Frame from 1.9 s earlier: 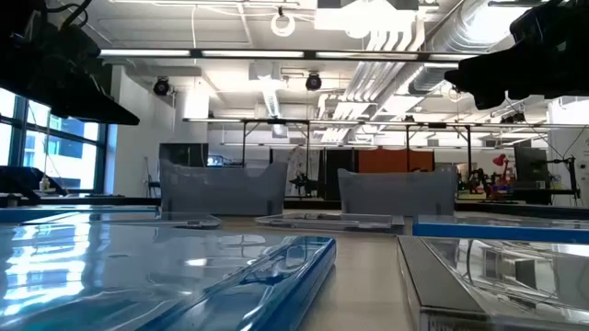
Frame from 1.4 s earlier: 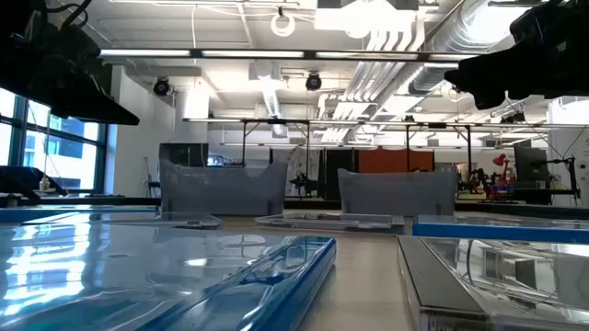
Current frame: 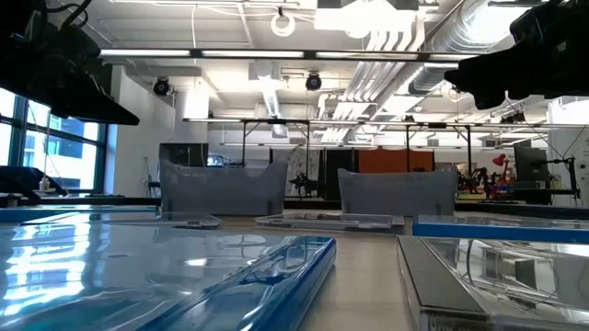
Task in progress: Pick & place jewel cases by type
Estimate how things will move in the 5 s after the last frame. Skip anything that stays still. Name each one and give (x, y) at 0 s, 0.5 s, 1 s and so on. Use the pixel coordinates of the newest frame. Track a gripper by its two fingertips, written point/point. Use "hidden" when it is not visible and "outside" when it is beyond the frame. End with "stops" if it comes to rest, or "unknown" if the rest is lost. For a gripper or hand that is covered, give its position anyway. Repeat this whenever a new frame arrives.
robot's left gripper: (138, 123)/(137, 122) (138, 123)/(137, 121) (138, 123)/(137, 121) (138, 123)/(137, 121) (138, 123)/(137, 122) (138, 123)/(137, 122) (139, 121)/(137, 120) (139, 120)/(136, 121) (139, 120)/(136, 121) (153, 75)/(152, 69) (142, 66)/(133, 53)
robot's right gripper: (458, 66)/(446, 75) (458, 66)/(446, 75) (458, 66)/(446, 75) (458, 66)/(446, 75) (458, 66)/(446, 75) (458, 66)/(446, 75) (458, 66)/(446, 75) (458, 66)/(446, 75) (458, 66)/(446, 75) (458, 66)/(446, 75) (459, 49)/(447, 64)

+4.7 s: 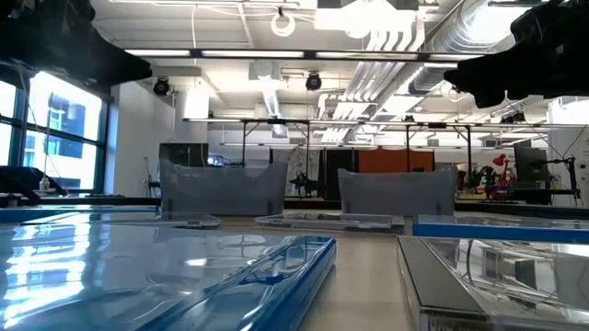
robot's left gripper: (152, 71)/(150, 65) (156, 89)/(151, 77) (155, 120)/(149, 109) (184, 110)/(181, 102) (188, 107)/(184, 99) (148, 149)/(145, 142) (81, 169)/(71, 160) (18, 201)/(3, 194) (29, 234)/(16, 234) (55, 226)/(44, 226) (73, 221)/(54, 222)
robot's right gripper: (457, 66)/(446, 74) (453, 35)/(446, 49) (450, 43)/(444, 57) (415, 69)/(411, 84) (351, 89)/(350, 100) (272, 94)/(271, 106) (233, 170)/(235, 173) (239, 177)/(241, 177) (236, 172)/(235, 172) (235, 174)/(235, 174) (243, 206)/(242, 206)

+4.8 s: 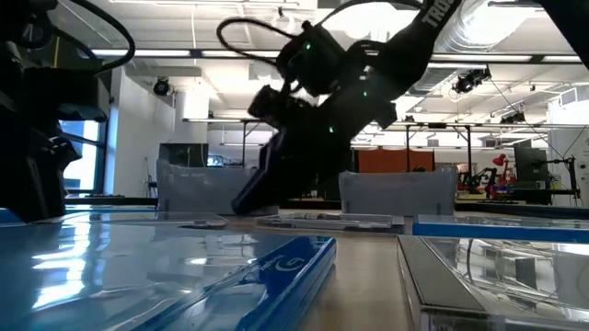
clear jewel case with dark insert: (135, 220) (143, 220) (150, 220) (156, 220) (162, 220) (172, 220) (182, 222) (199, 201) (215, 180) (228, 164) (228, 165)
clear jewel case: (329, 222) (332, 222) (334, 222) (334, 222) (334, 222) (335, 222) (352, 223) (370, 223) (384, 223) stops
blue Blu-ray case: (511, 228) (512, 228) (513, 228) (513, 228) (513, 228) (513, 228) (520, 228) (527, 228) (532, 228) stops
robot's left gripper: (66, 223)/(48, 224) (56, 228)/(55, 221) (54, 221)/(78, 199) (66, 227)/(94, 210) (101, 217)/(121, 202) (115, 217)/(131, 204) (120, 209)/(128, 195) (154, 170)/(161, 152) (176, 142)/(182, 125) (203, 118)/(192, 114) (205, 117)/(184, 123)
robot's right gripper: (236, 207)/(236, 201) (246, 211)/(241, 209) (246, 211)/(240, 210) (243, 207)/(239, 206) (246, 205)/(241, 206) (270, 227)/(267, 229) (264, 218)/(255, 218) (283, 229)/(273, 224) stops

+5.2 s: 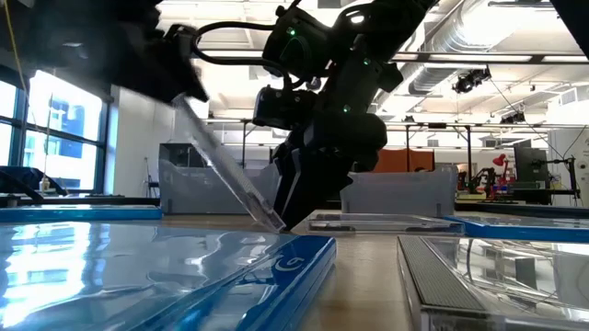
clear jewel case with dark insert: (228, 165) (238, 156) (240, 155) (240, 156) (243, 156) (250, 154) (241, 155) (233, 156) (232, 154) (214, 161) (221, 156)
robot's left gripper: (218, 105)/(198, 111) (231, 94)/(212, 100) (238, 99)/(217, 107) (241, 92)/(215, 109) (250, 90)/(225, 107) (252, 124)/(226, 140) (254, 131)/(230, 146) (247, 137)/(223, 150) (239, 135)/(220, 143) (186, 157)/(159, 164) (195, 154)/(172, 162)

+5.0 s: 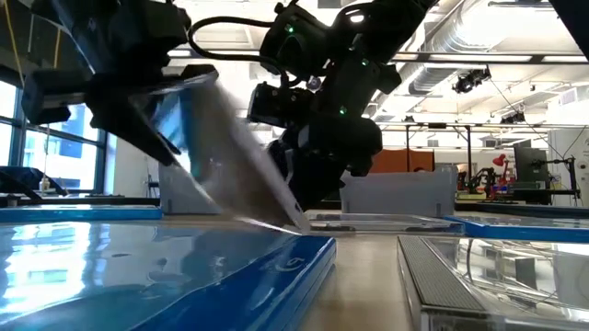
clear jewel case with dark insert: (221, 156) (195, 215) (195, 219) (193, 220) (189, 219) (179, 213) (170, 207) (161, 200) (170, 184) (191, 177) (202, 159)
robot's left gripper: (195, 154)/(172, 162) (192, 149)/(179, 150) (150, 155)/(93, 166) (130, 172)/(71, 201) (121, 181)/(62, 212) (98, 149)/(25, 185) (112, 185)/(57, 232) (152, 183)/(116, 224) (154, 181)/(135, 204) (158, 173)/(149, 187) (165, 157)/(162, 162)
robot's right gripper: (272, 225)/(263, 218) (271, 224)/(262, 217) (270, 224)/(262, 217) (263, 220)/(257, 215) (265, 221)/(258, 216) (264, 220)/(258, 216) (260, 217)/(254, 213) (258, 215)/(250, 212) (260, 218)/(254, 213) (270, 215)/(263, 208) (288, 128)/(282, 126)

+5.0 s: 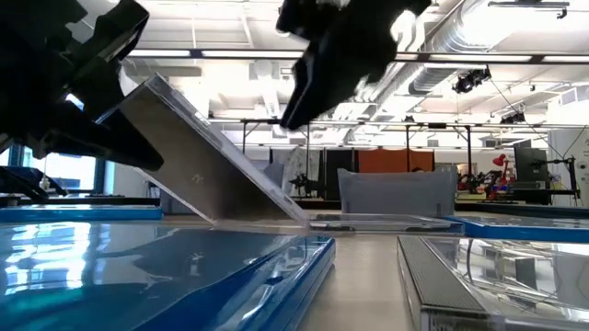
clear jewel case with dark insert: (202, 158) (227, 96) (222, 116) (217, 143) (224, 155) (228, 163) (226, 173) (221, 182) stops
robot's left gripper: (165, 156)/(162, 161) (193, 84)/(191, 88) (201, 100)/(199, 103) (201, 123)/(199, 125) (214, 136)/(210, 139) (218, 136)/(206, 145) (220, 101)/(206, 110) (200, 94)/(184, 94) (154, 49)/(141, 55) (123, 65)/(118, 67) (167, 117)/(156, 115)
robot's right gripper: (289, 120)/(283, 119) outside outside outside outside outside outside outside/(350, 10) (404, 67)/(384, 76) (384, 111)/(371, 113) (372, 182)/(361, 180)

